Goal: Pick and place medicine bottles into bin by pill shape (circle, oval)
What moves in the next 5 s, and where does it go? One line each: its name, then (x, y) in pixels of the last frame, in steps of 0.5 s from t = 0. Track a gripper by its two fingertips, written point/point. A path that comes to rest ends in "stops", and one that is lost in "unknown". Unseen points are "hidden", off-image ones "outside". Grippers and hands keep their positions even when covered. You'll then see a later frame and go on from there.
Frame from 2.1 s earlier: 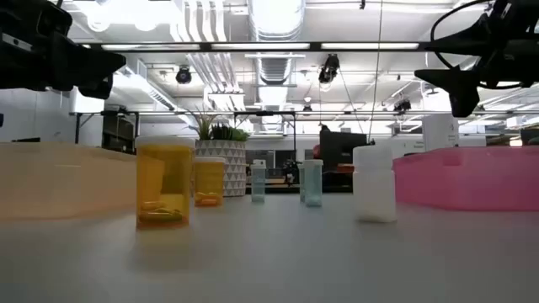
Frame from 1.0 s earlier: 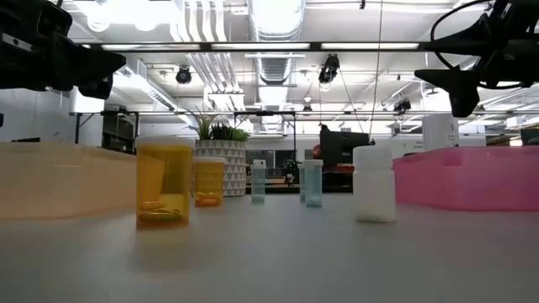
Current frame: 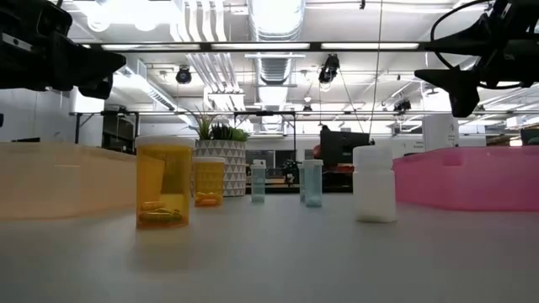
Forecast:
robot's left gripper: (123, 73)/(123, 73) (123, 70)/(123, 70) outside outside outside outside (193, 9)/(193, 9) (226, 38)/(226, 38) (221, 85)/(221, 85) (220, 125)/(222, 123) (210, 141)/(207, 143)
robot's right gripper: (425, 61)/(418, 83) (422, 48)/(416, 70) (417, 54)/(417, 70) (417, 56)/(418, 67) (421, 35)/(421, 50) (422, 25)/(423, 38) stops

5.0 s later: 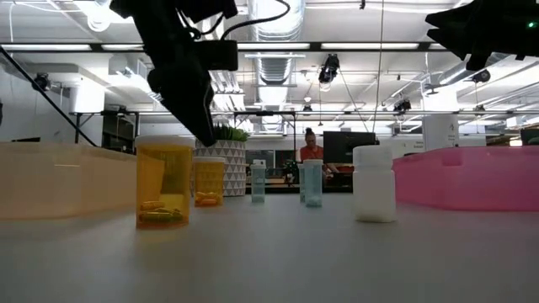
amber pill bottle with orange capsules: (209, 182) (209, 182) (209, 182) (206, 174) (190, 138) (175, 101) (139, 118) (98, 149) hidden hidden hidden
robot's left gripper: (210, 141)/(207, 143) (208, 160)/(204, 166) (210, 162)/(207, 166) (211, 161)/(209, 164) (219, 130)/(217, 130) (180, 87)/(180, 83) (118, 101)/(126, 98) (90, 134)/(98, 137) (84, 148)/(92, 155) (88, 151)/(95, 158) (90, 146)/(98, 154)

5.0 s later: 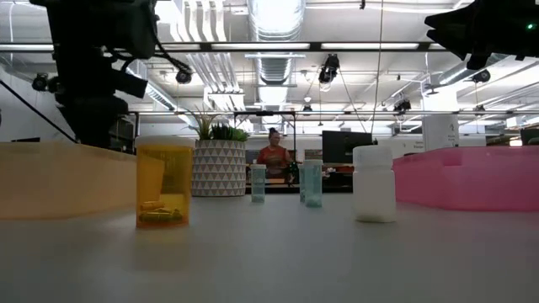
robot's left gripper: (90, 146)/(98, 154) (170, 110)/(171, 109) (204, 87)/(197, 88) (190, 54)/(183, 57) (176, 65)/(170, 70) stops
robot's right gripper: (421, 29)/(424, 38) (422, 26)/(424, 36) (423, 5)/(421, 20) outside/(379, 18) (330, 23)/(340, 39) (301, 55)/(315, 66) (289, 112)/(304, 119) (291, 134)/(307, 138) (291, 147)/(307, 150) (293, 168)/(309, 169) (296, 172)/(308, 172)

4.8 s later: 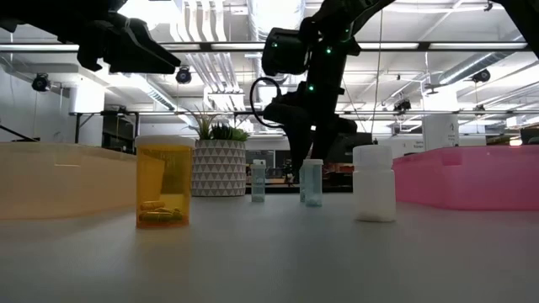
small blue pill bottle: (306, 183) (306, 183) (307, 183) (318, 167) (346, 128) (385, 115) (422, 146) hidden hidden hidden hidden
robot's right gripper: (294, 172)/(309, 171) (298, 172)/(306, 172) (298, 171)/(306, 171) (301, 161)/(309, 162) (323, 107)/(331, 110) (377, 99)/(384, 101) (414, 135)/(422, 135) (411, 161)/(420, 160) (408, 161)/(420, 160) (402, 145)/(416, 146) (381, 104)/(391, 108)

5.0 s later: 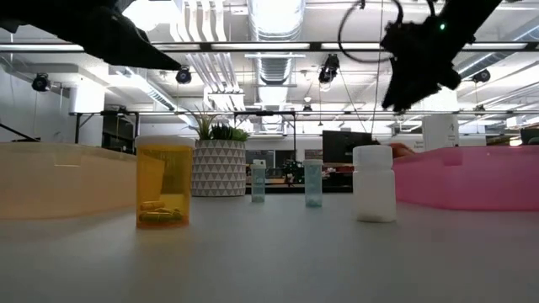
amber pill bottle with yellow-green capsules: (164, 182) (164, 182) (164, 182) (164, 182) (164, 182) (164, 182) (164, 182) (164, 182) (164, 182) (164, 182) (167, 169)
robot's left gripper: (177, 67)/(175, 66) (196, 69)/(198, 63) (225, 48)/(228, 39) (243, 33)/(243, 22) (256, 25)/(251, 0) (181, 34)/outside (186, 79)/(168, 56) (179, 117)/(156, 103) (175, 148)/(152, 144) (178, 145)/(161, 141) (180, 133)/(166, 127)
robot's right gripper: (381, 104)/(391, 108) (350, 30)/(349, 37) outside/(375, 7) outside/(400, 1) outside outside outside outside outside outside outside

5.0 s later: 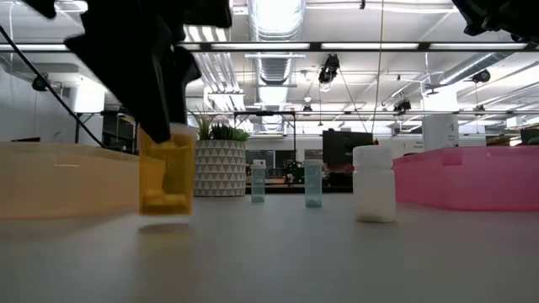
amber pill bottle with yellow-green capsules: (167, 169) (152, 82) (126, 96) (127, 134) (128, 169) (136, 179) stops
robot's left gripper: (180, 133)/(166, 127) (164, 64)/(147, 49) (132, 83)/(125, 76) (123, 122)/(120, 120) (129, 148)/(126, 150) (138, 157)/(134, 160) (139, 157)/(135, 160) (140, 155)/(133, 159) (170, 110)/(165, 108) (219, 42)/(215, 38) (206, 24)/(205, 24)
robot's right gripper: outside outside outside outside outside outside outside outside (430, 1)/(428, 5) (401, 7)/(399, 12) (367, 5)/(367, 15)

